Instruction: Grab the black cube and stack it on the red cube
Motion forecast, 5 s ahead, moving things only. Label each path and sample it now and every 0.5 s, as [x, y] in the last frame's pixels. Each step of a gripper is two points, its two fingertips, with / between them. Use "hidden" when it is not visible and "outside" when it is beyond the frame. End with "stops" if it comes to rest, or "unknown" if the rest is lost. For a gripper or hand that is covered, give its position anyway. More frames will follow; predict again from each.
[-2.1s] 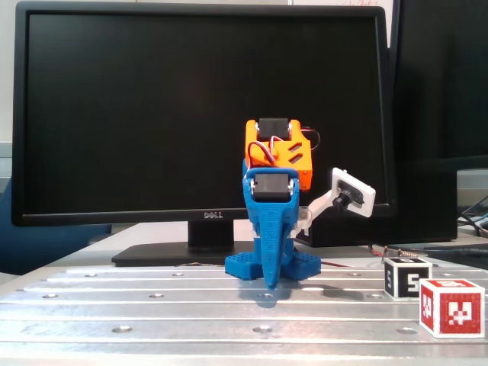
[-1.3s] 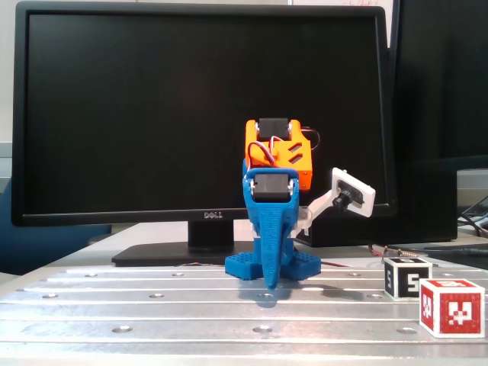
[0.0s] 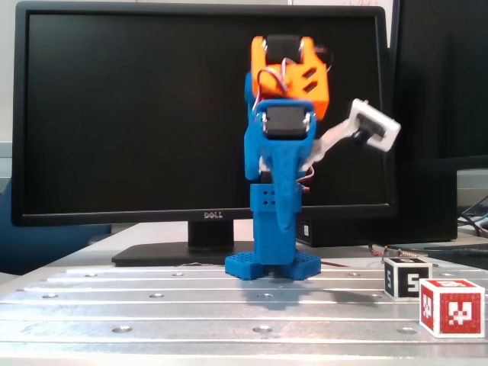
blue gripper: [285, 229]/[285, 230] [354, 222]/[355, 223] [393, 233]/[395, 234] [398, 239]/[401, 240] [396, 242]/[403, 246] [398, 242]/[413, 249] [399, 242]/[418, 250] [399, 242]/[421, 249] [399, 247]/[422, 255] [399, 255]/[423, 265] [397, 268]/[421, 281]

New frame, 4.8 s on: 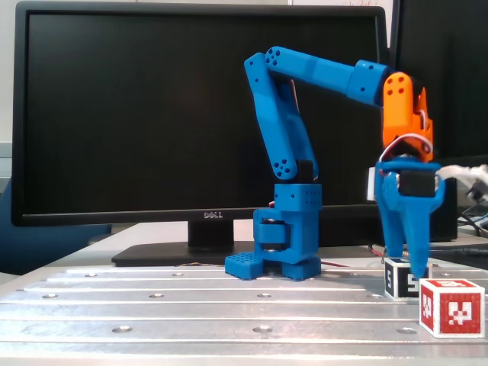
black cube marked 5: [408, 278] [408, 278] [408, 278] [408, 278] [407, 278] [406, 278] [404, 278] [408, 265] [411, 235] [432, 228] [447, 234]
blue gripper: [396, 264]/[419, 276] [398, 275]/[425, 287] [394, 279]/[419, 296] [397, 278]/[423, 293] [399, 278]/[422, 293] [399, 278]/[419, 294] [396, 278]/[416, 294] [401, 265]/[422, 281] [402, 237]/[425, 250] [423, 230]/[447, 243] [438, 237]/[463, 251]

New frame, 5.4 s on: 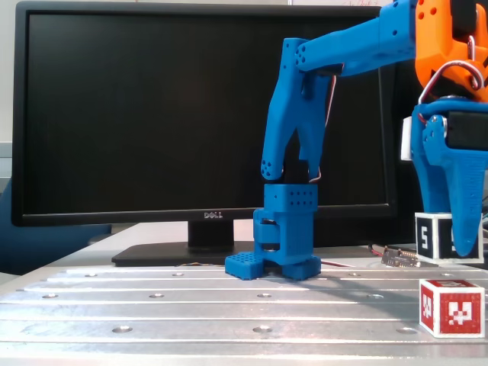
black cube marked 5: [448, 238] [448, 238] [449, 251] [450, 252] [451, 254] [452, 259] stops
blue gripper: [440, 240]/[464, 255] [440, 240]/[464, 255] [440, 253]/[464, 271] [441, 254]/[465, 272] [442, 257]/[466, 274] [443, 261]/[471, 278] [442, 260]/[476, 277] [437, 249]/[467, 265] [431, 226]/[457, 236] [391, 212]/[405, 217] [334, 214]/[337, 217]

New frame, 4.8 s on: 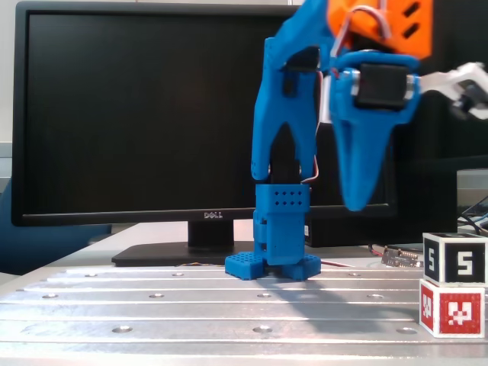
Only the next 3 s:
blue gripper: [353, 207]/[356, 210] [306, 224]/[307, 227] [284, 244]/[284, 246] [277, 257]/[277, 259] [273, 267]/[273, 270] [271, 277]/[271, 279] [272, 284]/[272, 287]

